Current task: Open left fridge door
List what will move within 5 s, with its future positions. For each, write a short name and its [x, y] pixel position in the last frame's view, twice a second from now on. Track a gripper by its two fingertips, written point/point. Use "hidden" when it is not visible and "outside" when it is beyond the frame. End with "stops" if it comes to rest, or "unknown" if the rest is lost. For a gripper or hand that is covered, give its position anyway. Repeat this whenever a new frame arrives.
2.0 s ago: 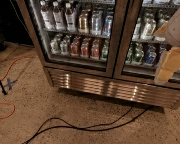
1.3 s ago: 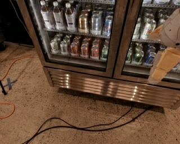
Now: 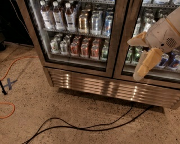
robot gripper: [128, 42]/[136, 79] [110, 46]/[128, 78] [98, 42]/[125, 73] [95, 30]/[127, 62] [95, 27]/[124, 59] [95, 29]/[118, 62] [96, 31]/[113, 64] [105, 29]/[116, 65] [114, 27]/[120, 66] [120, 25]/[122, 66] [120, 25]/[122, 66]

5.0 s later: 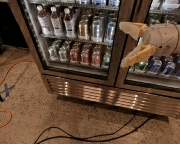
steel-framed glass fridge door: [76, 37] [66, 40] [63, 43] [55, 48] [56, 48] [64, 46] stops
robot gripper: [120, 25]/[122, 66] [120, 25]/[122, 66] [119, 25]/[121, 66] [119, 25]/[121, 66] [119, 25]/[121, 66] [126, 24]/[126, 64] [148, 22]/[140, 60] [154, 21]/[144, 59] [159, 21]/[149, 57] [150, 23]/[136, 60] [145, 21]/[126, 55]

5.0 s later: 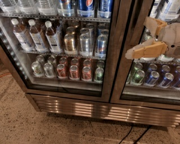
steel-framed glass fridge door: [64, 46] [64, 46] [64, 46] [64, 46] [64, 46] [68, 46] [79, 45] [81, 46] stops
robot gripper: [145, 21]/[126, 55] [152, 22]/[133, 56] [159, 23]/[141, 57] [159, 24]/[142, 60] [146, 26]/[130, 68] [146, 25]/[128, 65] [146, 22]/[119, 55] [136, 25]/[119, 55] [136, 25]/[118, 51] [135, 25]/[120, 40] [134, 26]/[127, 33]

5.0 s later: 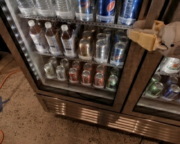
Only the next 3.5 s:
steel-framed glass fridge door: [79, 47] [78, 45] [77, 46] [68, 45] [47, 46] [47, 47] [45, 47] [44, 48]
robot gripper: [134, 26]/[127, 33] [133, 27]/[125, 33] [128, 31]/[124, 34] [127, 32]/[124, 35] [127, 32]/[124, 35] [127, 32]/[124, 35] [127, 30]/[122, 38] [128, 28]/[119, 43]

